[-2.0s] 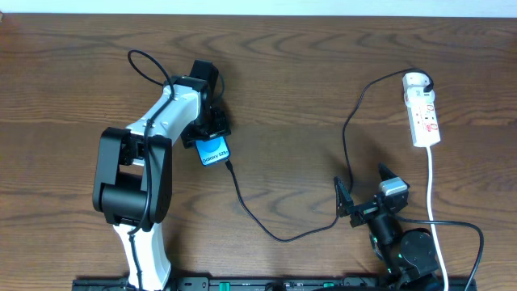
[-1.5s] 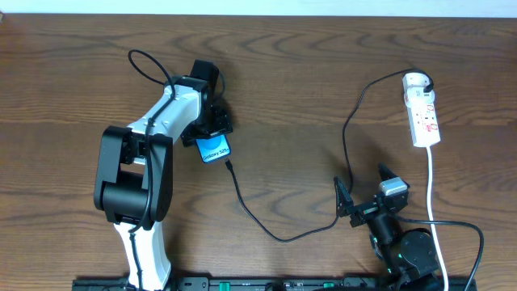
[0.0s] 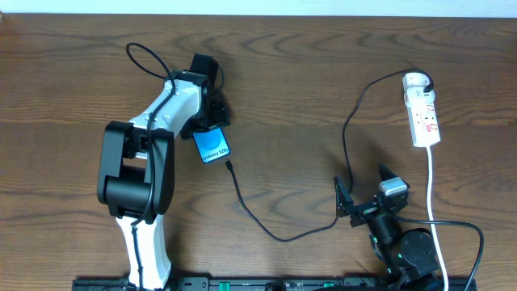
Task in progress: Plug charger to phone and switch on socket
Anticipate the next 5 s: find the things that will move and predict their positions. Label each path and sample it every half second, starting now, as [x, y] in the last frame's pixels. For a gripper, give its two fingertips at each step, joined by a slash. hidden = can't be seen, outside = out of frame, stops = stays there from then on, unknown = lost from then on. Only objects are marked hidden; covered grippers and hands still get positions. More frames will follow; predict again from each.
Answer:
blue Galaxy smartphone: [208, 137] [207, 141] [205, 145] [206, 137] [206, 129] [204, 121] [205, 112] [211, 103] [213, 97] stops
robot's left gripper: [194, 135]/[220, 127] [195, 135]/[219, 128] [191, 143]/[215, 135] [189, 129]/[214, 119] [205, 130]/[229, 119] [202, 127]/[222, 110] [198, 114]/[207, 89] [208, 107]/[210, 79] [211, 104]/[209, 74] stops

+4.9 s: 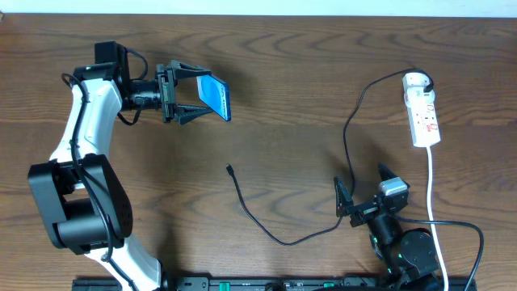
blue Galaxy smartphone: [213, 96] [213, 96] [213, 96] [213, 96] [213, 96] [213, 96] [213, 96] [211, 101] [214, 107] stops
robot's left gripper: [211, 104]/[209, 74] [211, 104]/[209, 74] [211, 104]/[209, 74] [211, 104]/[209, 74] [211, 104]/[209, 73] [211, 104]/[209, 73] [211, 104]/[209, 74] [207, 110]/[209, 80] [211, 117]/[217, 90] stops
robot's right gripper: [337, 178]/[377, 165] [337, 178]/[377, 165] [337, 178]/[377, 165] [332, 183]/[371, 168] [329, 173]/[368, 158] [313, 164]/[350, 145] [321, 142]/[354, 129] [319, 137]/[350, 125] [300, 119]/[321, 118] [257, 111]/[276, 112] [244, 110]/[260, 110]

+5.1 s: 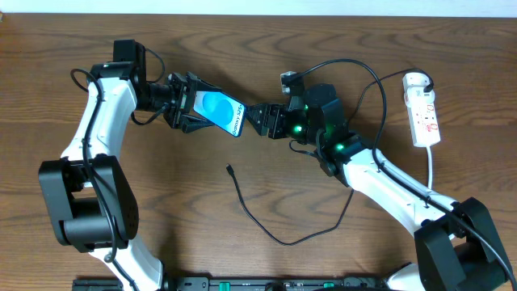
blue Galaxy smartphone: [217, 109] [217, 109] [217, 109] [218, 109] [223, 110] [228, 112] [239, 105] [252, 90] [254, 77] [260, 68] [264, 64]
robot's left gripper: [213, 119]/[220, 91] [213, 119]/[220, 91] [212, 118]/[220, 91] [215, 119]/[223, 91] [220, 120]/[228, 93] [220, 120]/[228, 93] [219, 124]/[230, 87] [219, 106]/[232, 77] [225, 79]/[233, 53] [233, 64]/[238, 41] [250, 66]/[256, 49]
robot's right gripper: [244, 110]/[260, 110] [250, 113]/[267, 113] [239, 119]/[253, 113] [222, 120]/[234, 118] [228, 115]/[232, 114] [230, 114]/[230, 114] [239, 107]/[240, 107] [259, 91]/[259, 91] [257, 76]/[257, 76] [263, 71]/[263, 71] [264, 68]/[264, 68]

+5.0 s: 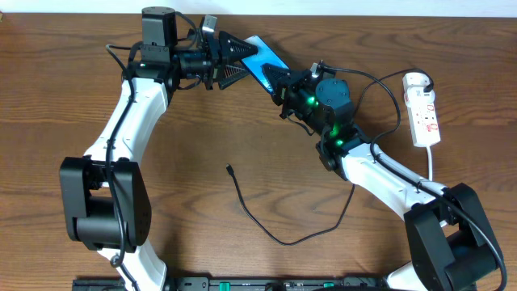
blue Galaxy smartphone: [264, 64] [263, 64] [261, 63] [257, 62] [232, 57] [193, 49] [178, 50] [165, 50] [151, 49] [145, 49] [145, 49]
robot's left gripper: [250, 66]/[256, 49] [258, 64]/[262, 53] [259, 61]/[261, 57] [259, 59]/[259, 58] [225, 48]/[225, 47] [189, 45]/[189, 44] [172, 46]/[171, 45] [164, 46]/[163, 45] [141, 46]/[141, 45] stops
robot's right gripper: [264, 68]/[264, 68] [264, 67]/[264, 67] [264, 66]/[264, 67] [262, 62]/[260, 74] [261, 60]/[261, 80] [252, 97]/[265, 113] [247, 127]/[261, 130] [223, 131]/[241, 128] [216, 168]/[230, 164] [221, 178]/[233, 174] [227, 181]/[237, 177]

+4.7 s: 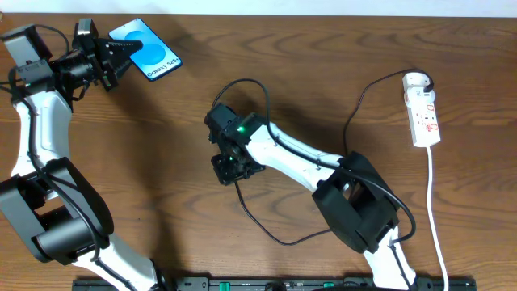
blue Galaxy smartphone: [145, 49] [145, 49] [145, 49] [146, 50] [159, 50] [183, 51] [206, 53] [212, 54] [218, 55] [224, 55] [228, 56]
black charging cable: [354, 181] [354, 181] [353, 181] [348, 182] [343, 181] [341, 179] stops
robot's left gripper: [141, 46]/[141, 45] [141, 46]/[141, 45] [141, 46]/[141, 45] [142, 46]/[141, 45] [149, 46]/[149, 45] [183, 45]/[183, 44] [202, 48]/[202, 47] [213, 49]/[213, 48] [216, 48]/[217, 47] [216, 48]/[216, 47] [225, 50]/[225, 49]
robot's right gripper: [222, 180]/[233, 176] [228, 182]/[236, 179] [231, 180]/[231, 180] [220, 170]/[220, 170] [223, 143]/[223, 143] [235, 134]/[235, 134] [243, 123]/[243, 123] [242, 121]/[242, 121] [249, 113]/[249, 113] stops

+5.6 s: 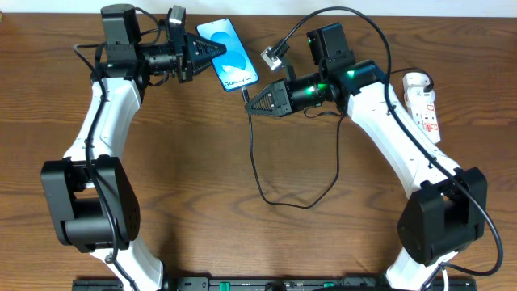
blue Galaxy smartphone: [227, 55] [226, 54] [225, 52] [222, 50] [222, 50] [222, 51] [222, 51] [221, 50] stops
robot's right gripper: [248, 108]/[248, 108] [249, 105]/[249, 105] [251, 100]/[251, 100] [250, 99]/[250, 99] [255, 95]/[255, 95] [252, 96]/[252, 96] [238, 106]/[238, 106] [238, 104]/[238, 104] [237, 101]/[237, 101] [238, 97]/[238, 97] [241, 103]/[243, 103]

